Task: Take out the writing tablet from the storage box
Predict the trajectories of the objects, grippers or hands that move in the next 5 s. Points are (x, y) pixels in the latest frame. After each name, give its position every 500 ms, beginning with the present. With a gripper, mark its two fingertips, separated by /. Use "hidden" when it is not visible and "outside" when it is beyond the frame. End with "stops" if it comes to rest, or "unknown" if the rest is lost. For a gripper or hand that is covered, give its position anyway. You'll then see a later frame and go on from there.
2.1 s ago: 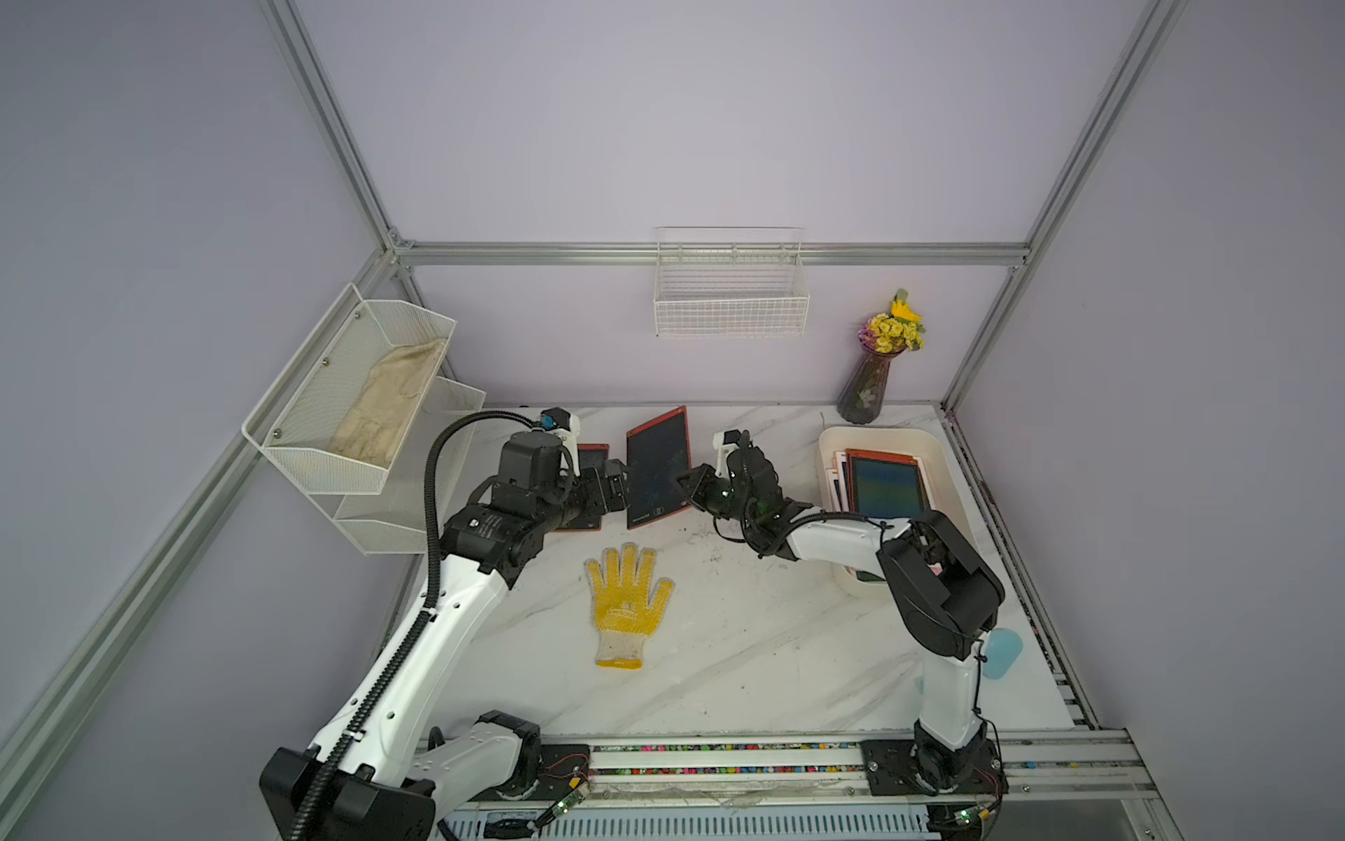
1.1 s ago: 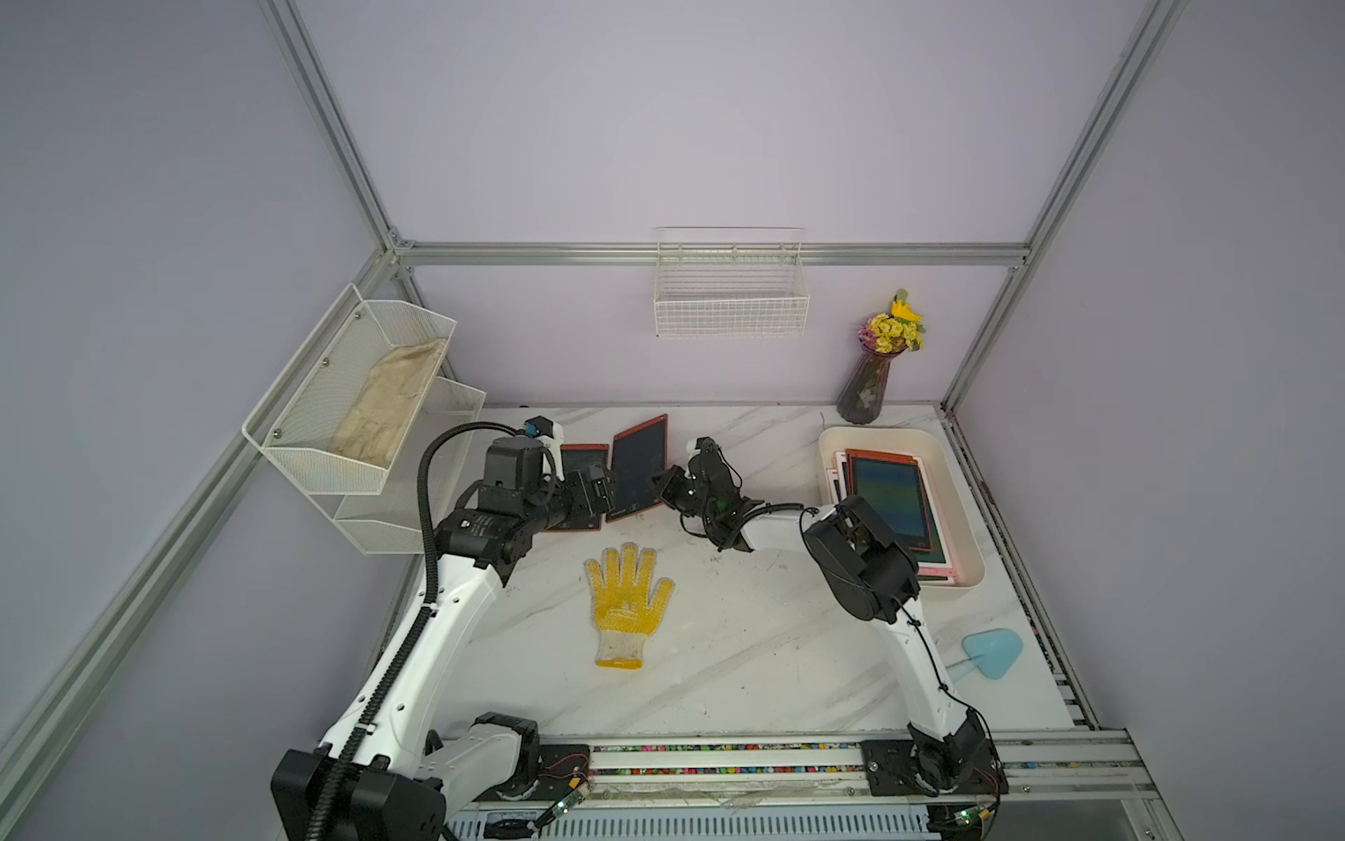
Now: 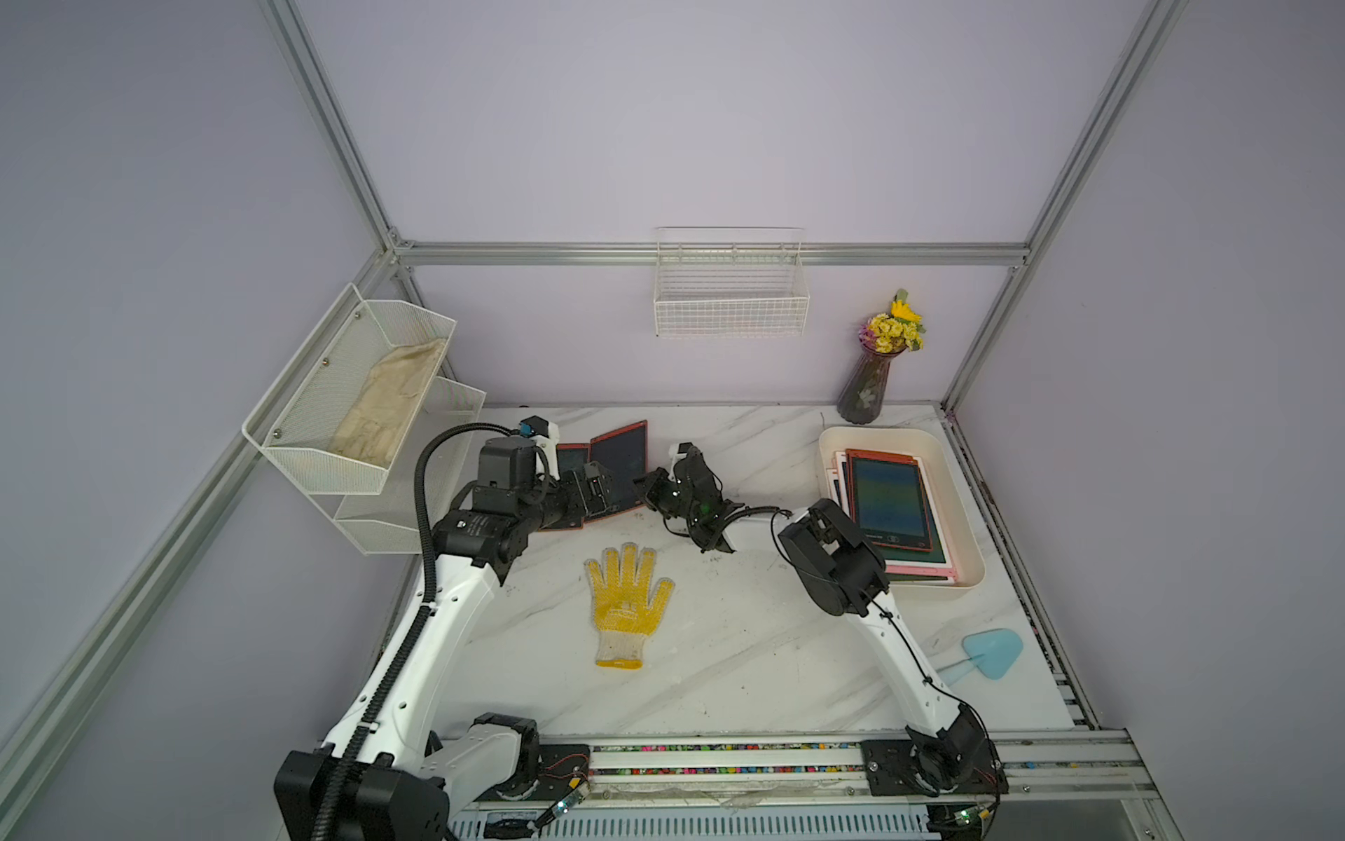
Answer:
robot's left gripper: (567, 491)/(613, 478) (567, 488)/(613, 475) (567, 489)/(613, 476) (569, 491)/(614, 478) (569, 491)/(614, 478) (569, 491)/(614, 478) (570, 491)/(615, 478) (571, 492)/(616, 479) (583, 497)/(624, 483) (625, 511)/(668, 498) (704, 508)/(748, 504)
robot's right gripper: (629, 481)/(630, 482) (626, 487)/(627, 488) (627, 490)/(628, 491) (624, 492)/(630, 498) (620, 484)/(631, 494) (622, 484)/(633, 493) (625, 484)/(640, 494) (630, 483)/(649, 494) (665, 483)/(686, 494) (736, 443)/(757, 454) (881, 439)/(902, 455)

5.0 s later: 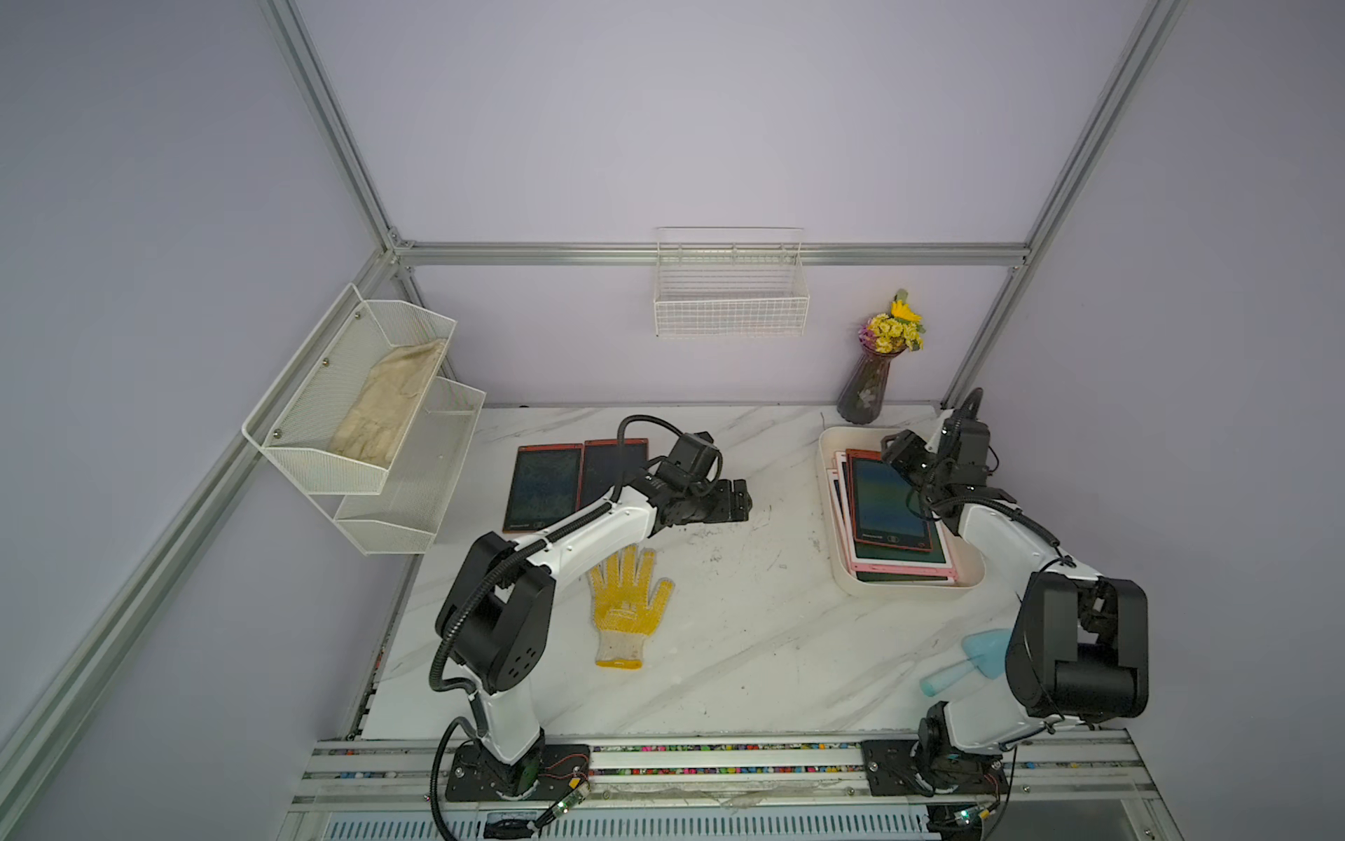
red-framed blue-green writing tablet: (887, 498) (887, 498) (887, 498) (887, 498) (886, 498) (885, 498) (883, 498) (875, 497) (867, 496) stops
robot's left gripper: (705, 508)/(748, 504) (771, 509)/(813, 511) (785, 506)/(826, 510) (797, 505)/(836, 510) (805, 517)/(844, 522) (811, 517)/(850, 523) stops
robot's right gripper: (881, 439)/(902, 455) (918, 465)/(940, 484) (914, 487)/(937, 504) (909, 498)/(931, 514) (906, 495)/(928, 511) (904, 495)/(927, 510) (903, 494)/(925, 509) (894, 493)/(915, 508) (886, 498)/(904, 512) stops

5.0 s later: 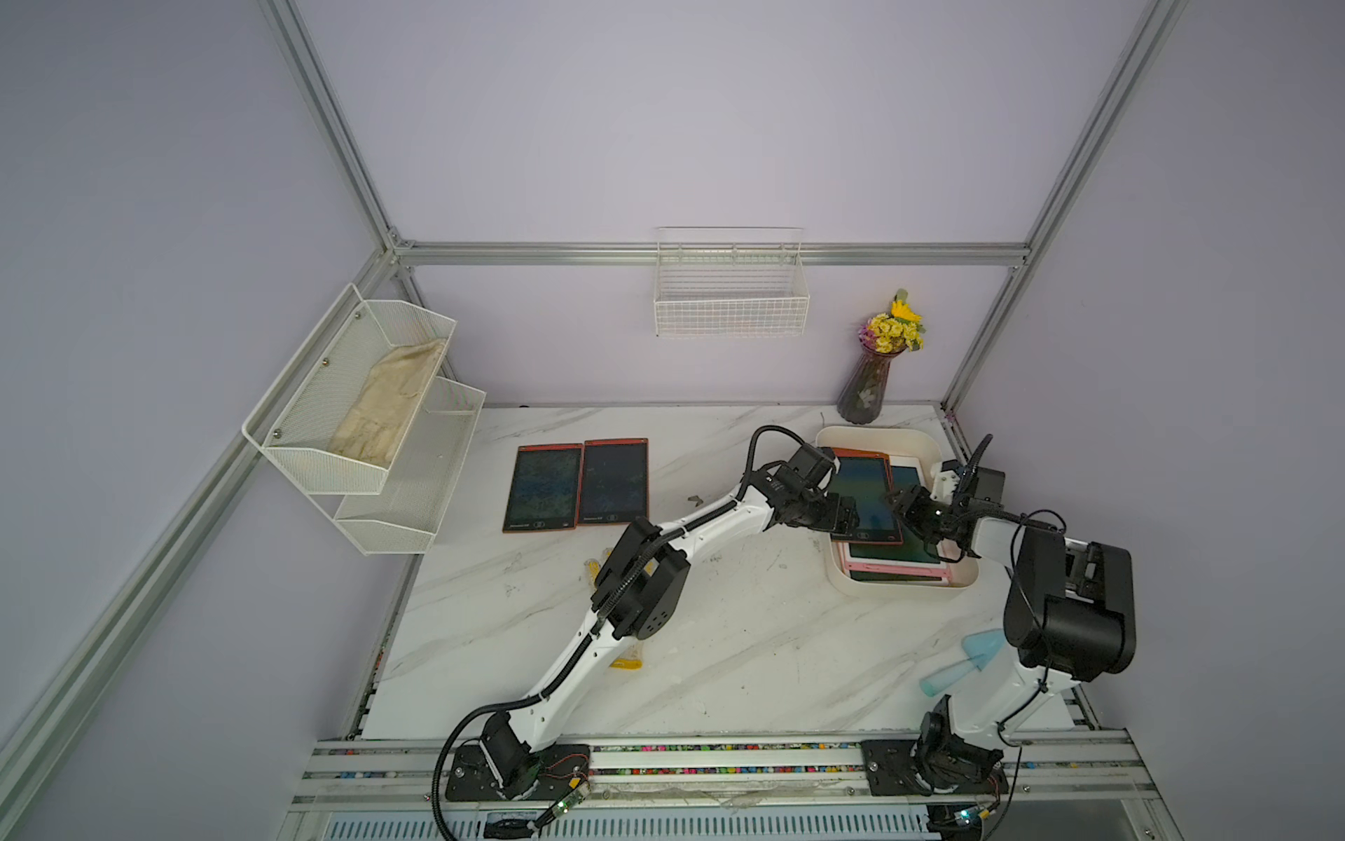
red-framed blue-green writing tablet: (860, 496) (855, 492) (851, 490) (855, 485) (860, 477) (864, 471) (868, 467) (877, 455) (889, 436) (880, 425) (802, 427)
robot's left gripper: (822, 517)/(859, 522) (817, 523)/(854, 527) (816, 524)/(853, 528) (823, 513)/(860, 516) (831, 503)/(868, 505) (839, 510)/(877, 512) (840, 510)/(878, 515) (836, 486)/(875, 494) (787, 477)/(829, 487) (723, 481)/(767, 491) (653, 485)/(701, 491)
robot's right gripper: (882, 498)/(898, 512) (879, 500)/(890, 510) (879, 497)/(887, 505) (866, 498)/(872, 506) (869, 491)/(873, 496) (873, 485)/(875, 486) (879, 481)/(881, 482) (890, 471)/(891, 473) (904, 454)/(905, 455) (903, 443)/(905, 444) (814, 440)/(816, 441)

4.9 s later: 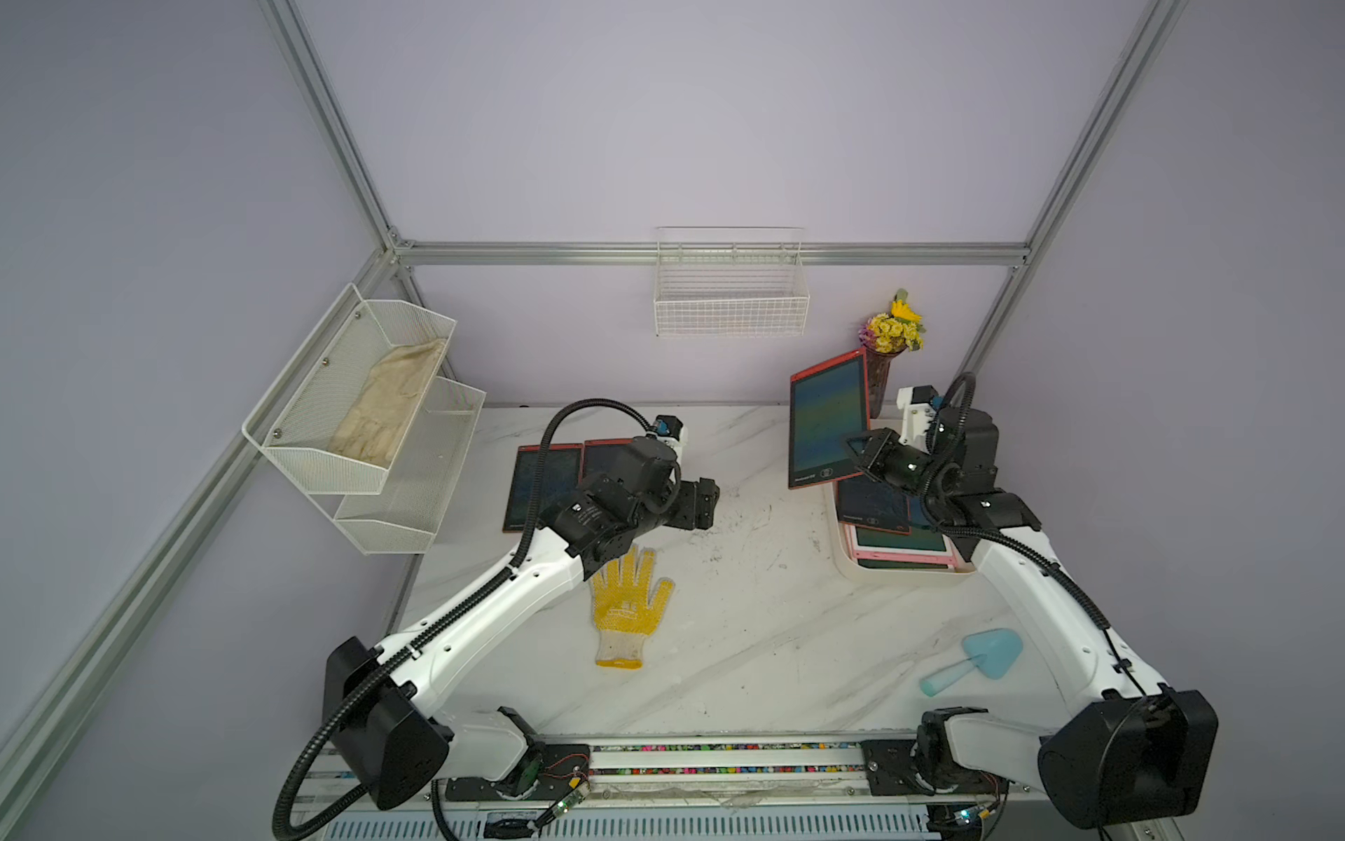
red-framed blue-green writing tablet: (828, 418) (729, 452) (704, 452) (696, 458) (689, 463) (683, 465) stops
robot's left gripper: (672, 485)/(718, 492) (621, 486)/(670, 488) (593, 497)/(642, 494) stops
robot's right gripper: (842, 438)/(844, 439) (746, 465)/(748, 465) (715, 464)/(717, 465) (707, 469)/(708, 469) (701, 474)/(702, 475) (695, 475)/(696, 476) (694, 475)/(695, 476) (692, 477)/(696, 481) (694, 481)/(702, 488) (695, 483)/(707, 492) (702, 479)/(717, 489)

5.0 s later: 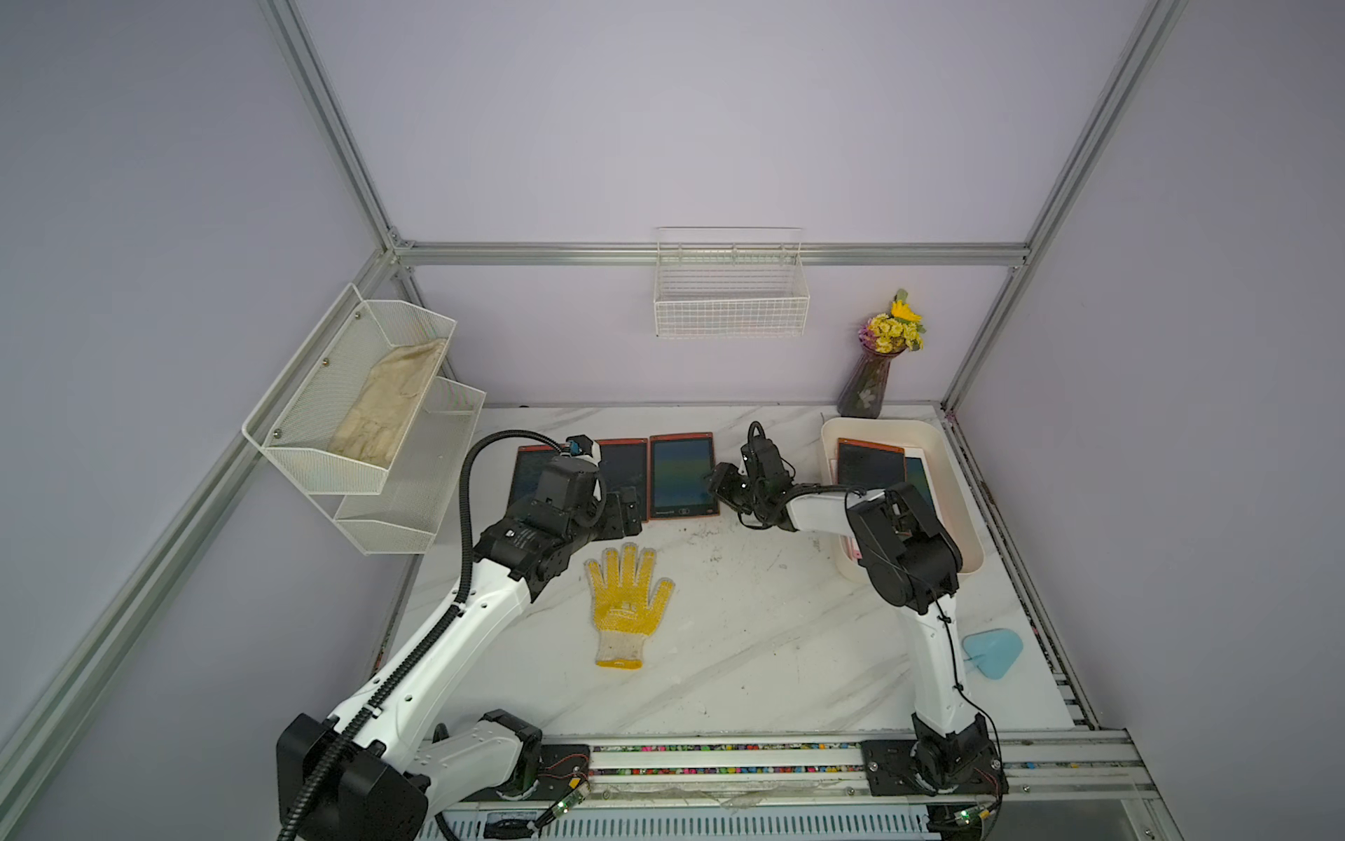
robot's left gripper: (589, 506)/(638, 501) (607, 517)/(653, 512) (650, 531)/(694, 529) (710, 516)/(754, 520) (752, 520)/(796, 528) (780, 522)/(824, 532) (803, 521)/(845, 530) (822, 520)/(863, 531) (833, 538)/(874, 549) stops
robot's right gripper: (703, 478)/(718, 488) (720, 472)/(739, 483) (772, 451)/(791, 462) (852, 441)/(870, 454) (912, 467)/(930, 482) (910, 491)/(927, 506) (905, 484)/(921, 499) (903, 484)/(920, 500) (901, 485)/(918, 500) (888, 486)/(905, 500) (888, 492)/(906, 505)

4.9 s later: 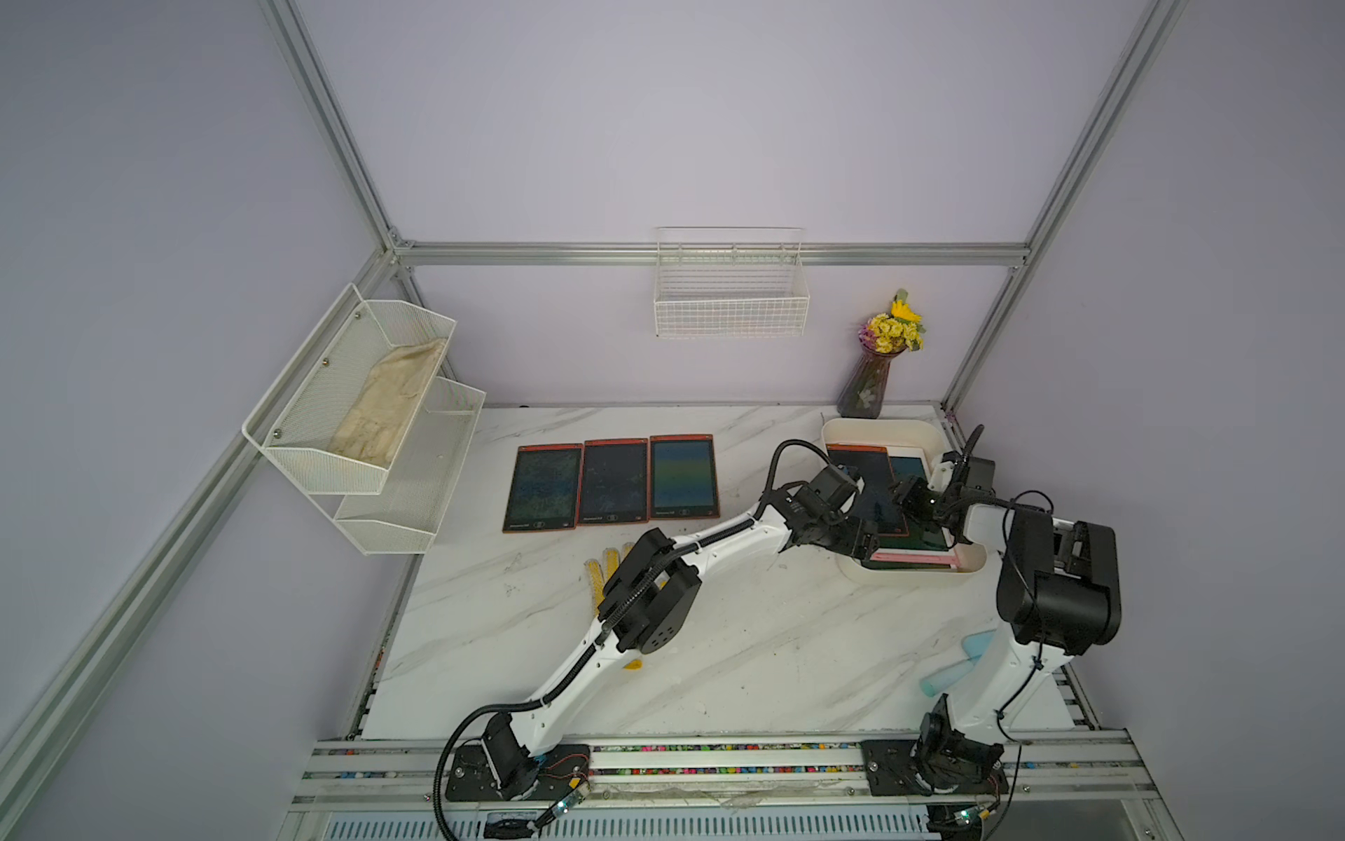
robot's left gripper: (839, 534)/(879, 545) (836, 526)/(877, 537) (832, 514)/(873, 523) (822, 523)/(862, 531) (815, 530)/(855, 536) (815, 529)/(854, 535) (816, 527)/(856, 533) (819, 525)/(858, 531) (823, 517)/(862, 523) (828, 489)/(868, 495) (816, 506)/(855, 512)
robot's right gripper: (886, 490)/(903, 504) (883, 494)/(903, 507) (876, 501)/(896, 513) (871, 505)/(891, 516) (865, 503)/(881, 514) (869, 511)/(886, 523) (868, 510)/(886, 522) (849, 506)/(860, 516) (859, 496)/(873, 508) (889, 461)/(908, 474) (888, 464)/(907, 476)

